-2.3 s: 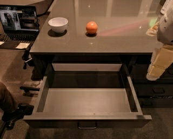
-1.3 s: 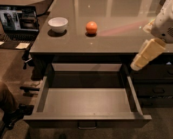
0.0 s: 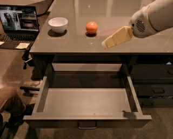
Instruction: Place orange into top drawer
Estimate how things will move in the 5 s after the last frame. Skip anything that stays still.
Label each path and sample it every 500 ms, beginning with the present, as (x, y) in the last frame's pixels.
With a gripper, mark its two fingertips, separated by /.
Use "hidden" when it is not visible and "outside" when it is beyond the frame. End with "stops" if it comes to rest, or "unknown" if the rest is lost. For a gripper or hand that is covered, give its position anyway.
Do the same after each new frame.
robot gripper: (104, 46)/(132, 20) (102, 42)/(129, 19) (98, 37)/(123, 17) (94, 31)/(115, 15) (88, 28)/(108, 15) (83, 27)/(103, 16) (83, 28)/(102, 18) (82, 28)/(100, 18) (81, 27)/(97, 18) (83, 27)/(94, 21) (83, 27)/(93, 22)

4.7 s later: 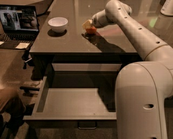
orange: (91, 28) (91, 29) (92, 30) (96, 31) (103, 33) (103, 49) (103, 65) (95, 77) (89, 83) (88, 85) (88, 84)
robot gripper: (83, 27)/(93, 22) (83, 27)/(93, 22) (84, 28)/(94, 23) (88, 29)/(97, 24) (94, 31)/(103, 25) (94, 47)/(103, 41) (94, 62)/(104, 57) (87, 74)/(96, 70) (82, 80)/(90, 77) stops

